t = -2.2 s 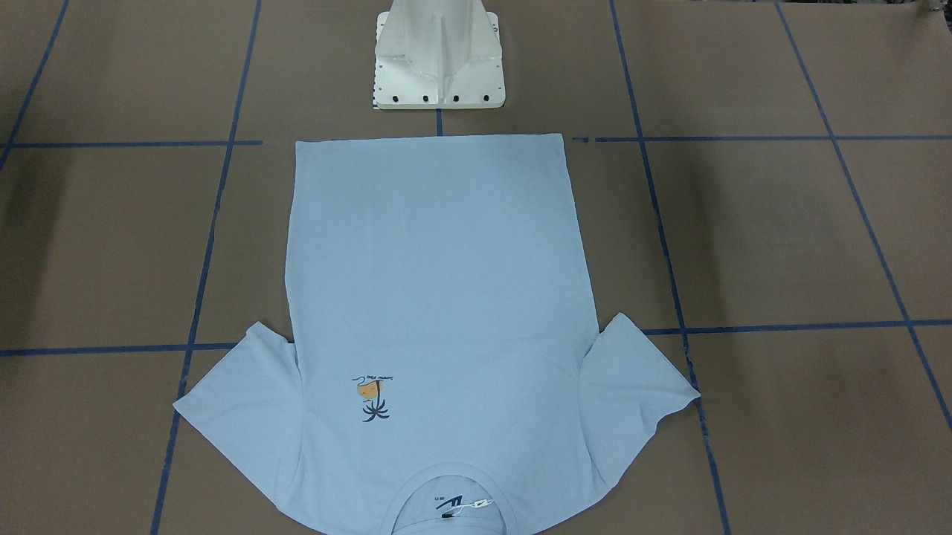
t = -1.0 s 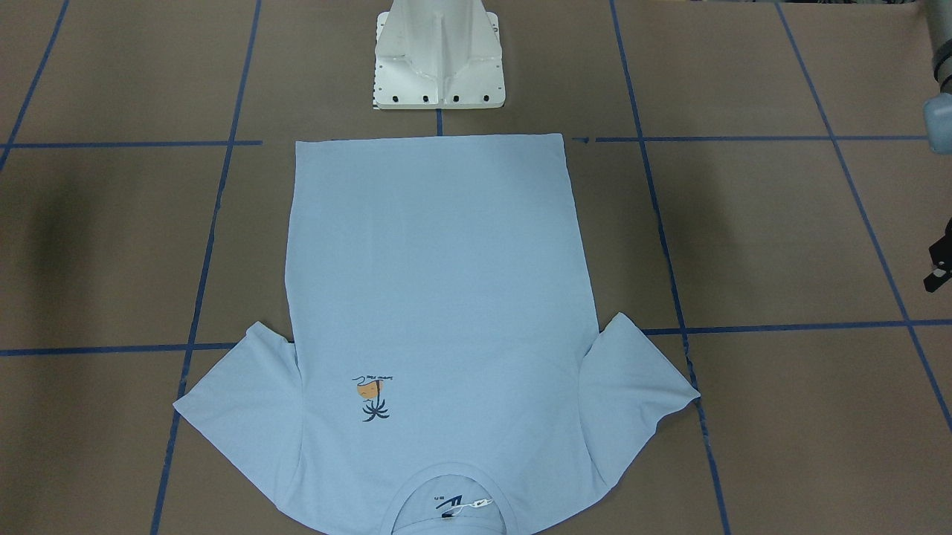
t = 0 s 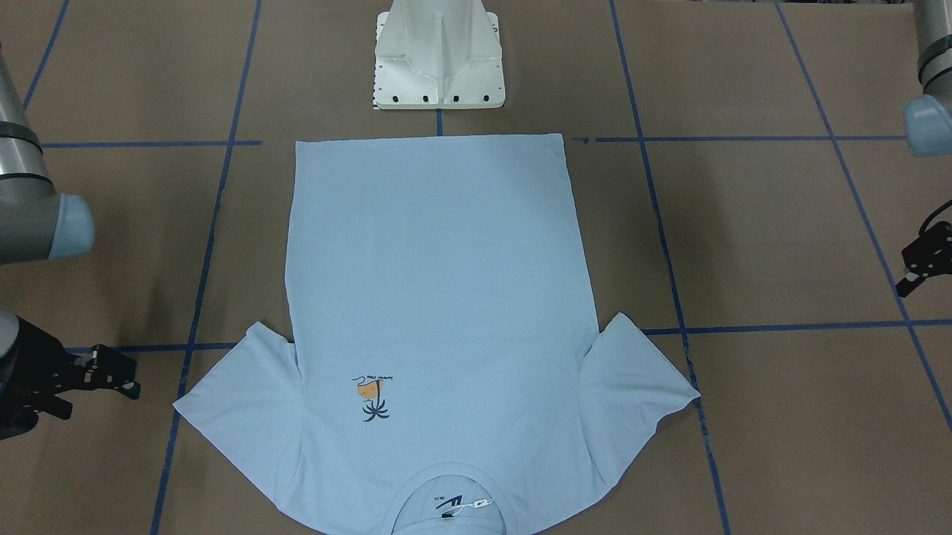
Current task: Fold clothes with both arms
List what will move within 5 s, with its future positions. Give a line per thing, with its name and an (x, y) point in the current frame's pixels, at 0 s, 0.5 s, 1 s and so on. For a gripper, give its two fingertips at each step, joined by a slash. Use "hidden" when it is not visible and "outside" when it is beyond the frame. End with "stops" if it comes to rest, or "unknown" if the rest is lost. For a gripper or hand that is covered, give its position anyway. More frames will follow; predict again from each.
robot's left gripper: outside/(903, 295) outside/(902, 299) outside/(902, 300) outside/(902, 299) outside/(901, 299) outside/(901, 300) outside/(901, 301) outside/(902, 302) outside/(902, 304) (943, 342)/(873, 321) (819, 364)/(756, 358)
robot's right gripper: (134, 393)/(70, 412) (190, 397)/(130, 415) (208, 395)/(155, 412) (199, 404)/(178, 411) (193, 406)/(178, 410) (191, 410)/(190, 410) (257, 416)/(257, 416) (361, 444)/(360, 445) (386, 450)/(379, 453) (387, 440)/(331, 456) (321, 415)/(256, 425)

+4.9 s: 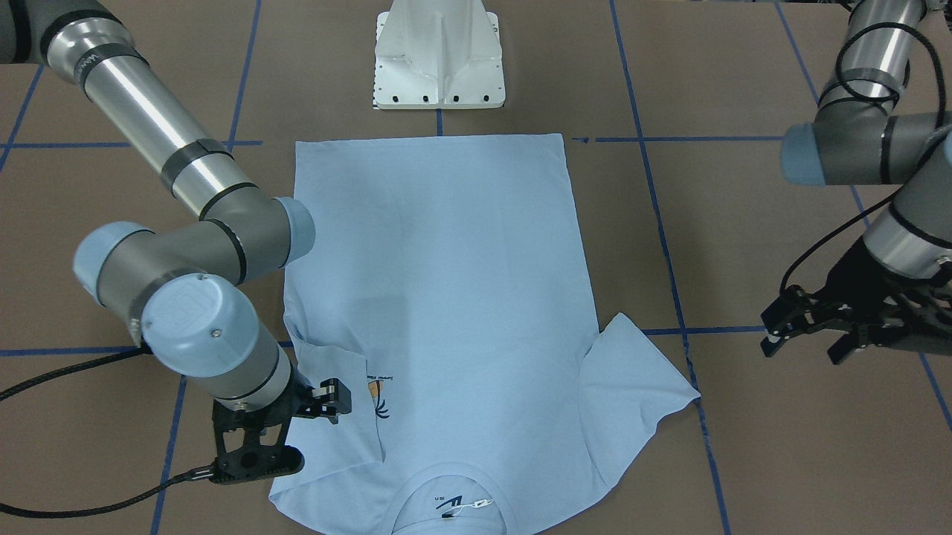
robot's left gripper: (837, 359)/(773, 351) (756, 400)/(697, 400) (723, 409)/(671, 410) (716, 406)/(670, 407) (706, 404)/(670, 405) (690, 406)/(679, 405) (678, 402)/(678, 402) (597, 385)/(597, 385) (495, 394)/(494, 394) (502, 411)/(484, 413) (546, 367)/(493, 369)
robot's right gripper: (336, 418)/(271, 430) (231, 398)/(163, 402) (211, 374)/(142, 376) (218, 371)/(150, 374) (223, 370)/(156, 373) (223, 372)/(155, 375) (223, 372)/(155, 375) (222, 372)/(155, 375) (219, 372)/(152, 374) (226, 368)/(160, 370) (240, 338)/(177, 340)

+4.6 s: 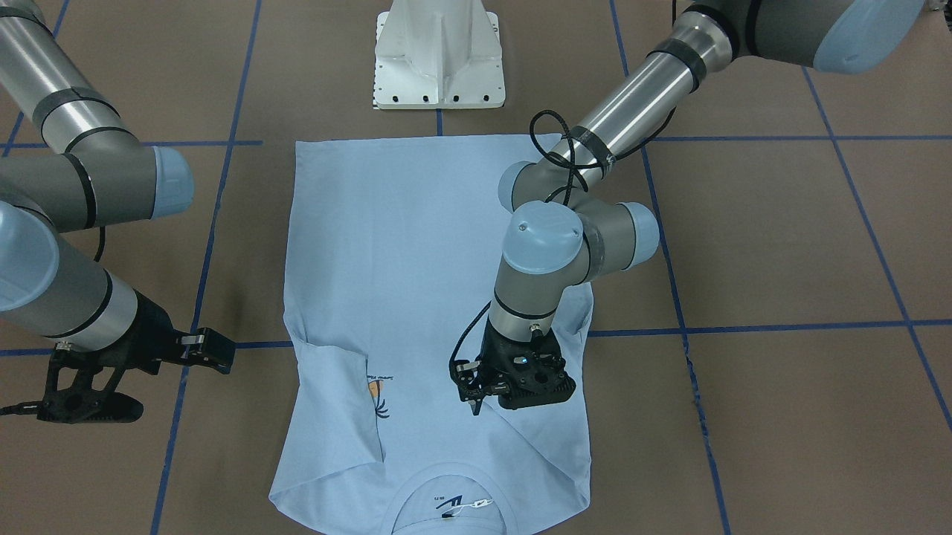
robot's left gripper: (507, 408)/(479, 412) (567, 346)/(511, 346) (627, 280)/(572, 274) (638, 254)/(582, 246) (635, 248)/(579, 239) (635, 247)/(579, 238) (635, 247)/(580, 237) (636, 247)/(581, 238) (641, 222)/(593, 224) (595, 159)/(554, 165) (579, 144)/(538, 152)
robot's right gripper: (228, 367)/(163, 368) (245, 316)/(184, 318) (304, 222)/(251, 223) (329, 159)/(281, 158) (325, 149)/(278, 147) (322, 153)/(279, 151) (315, 153)/(288, 152) (306, 149)/(305, 149) (314, 138)/(313, 138) (322, 128)/(321, 128) (324, 128)/(323, 128)

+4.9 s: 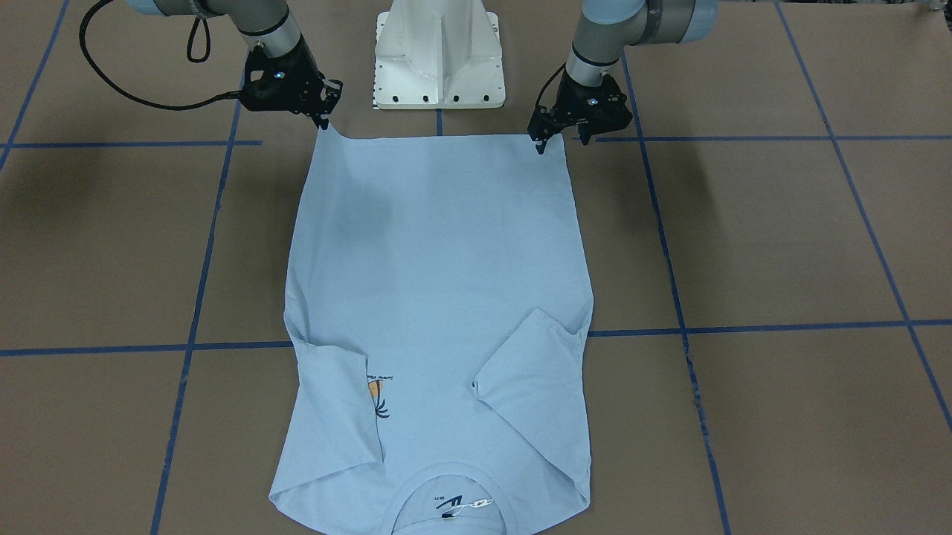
light blue T-shirt: (437, 342) (437, 342) (437, 342) (437, 342) (437, 340) (437, 328) (436, 317) (433, 292) (427, 250) (424, 243) (424, 266)
robot's left gripper: (581, 146)/(540, 153) (573, 138)/(534, 146) (574, 141)/(539, 148) (573, 142)/(541, 149) (564, 146)/(548, 149) (553, 145)/(552, 145) (552, 123)/(551, 123) (537, 75)/(536, 75) (541, 29)/(540, 29) (553, 63)/(552, 63) (576, 125)/(575, 125)
robot's right gripper: (324, 128)/(323, 128) (323, 129)/(322, 129) (323, 130)/(322, 130) (323, 130)/(322, 130) (322, 130)/(321, 130) (322, 130)/(321, 130) (317, 114)/(316, 114) (296, 60)/(295, 60) (291, 28)/(290, 28) (294, 79)/(293, 79) (280, 163)/(279, 163)

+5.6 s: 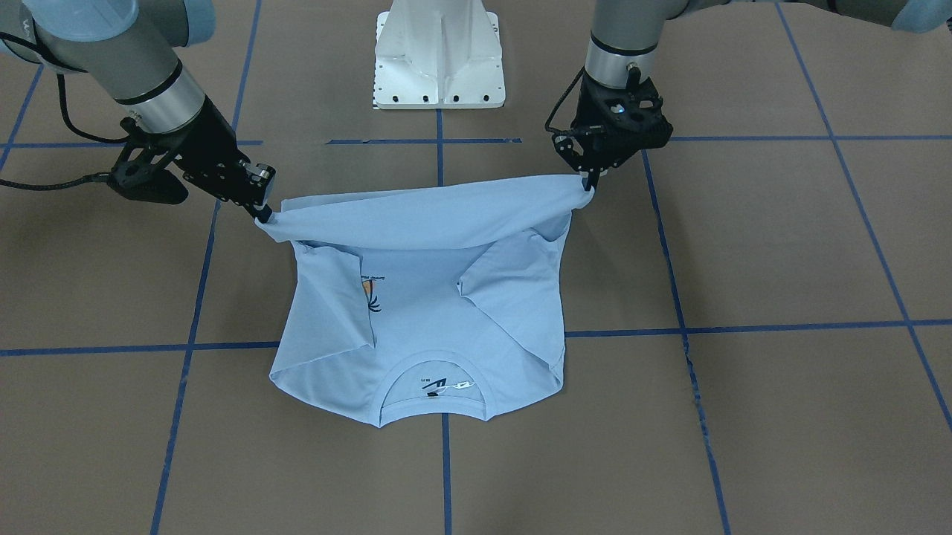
light blue T-shirt: (424, 294) (424, 302) (425, 309) (425, 315) (425, 315) (425, 315) (425, 315) (425, 314) (420, 311) (415, 307) (401, 290)
robot's left gripper: (592, 208)/(591, 209) (598, 304)/(597, 304) (600, 346)/(599, 346) (597, 354)/(596, 354) (591, 355)/(590, 355) (608, 352)/(571, 358) (615, 338)/(558, 345) (613, 328)/(555, 335) stops
robot's right gripper: (264, 235)/(263, 235) (272, 330)/(271, 330) (265, 364)/(263, 364) (262, 369)/(261, 368) (270, 369)/(268, 368) (280, 368)/(248, 361) (294, 301)/(248, 299) (302, 238)/(259, 239) (306, 232)/(271, 234) (288, 228)/(287, 228) (251, 171)/(250, 171)

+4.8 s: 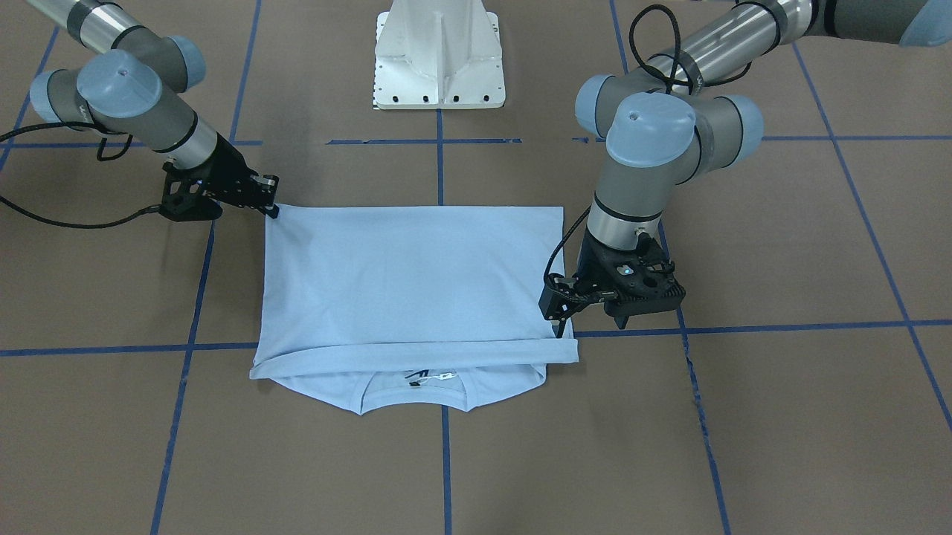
light blue T-shirt: (412, 305) (387, 271) (362, 237) (336, 204) stops
robot's left gripper: (616, 327)/(559, 334) (614, 325)/(556, 332) (610, 322)/(552, 328) (595, 285)/(541, 289) (528, 212)/(487, 226) (504, 171)/(469, 189) (503, 166)/(470, 184) (504, 169)/(475, 185) (491, 179)/(487, 181) (495, 190)/(495, 190) (532, 232)/(531, 232)
robot's right gripper: (268, 205)/(267, 205) (250, 126)/(249, 126) (261, 79)/(251, 80) (286, 98)/(246, 102) (273, 141)/(231, 147) (267, 152)/(226, 160) stops

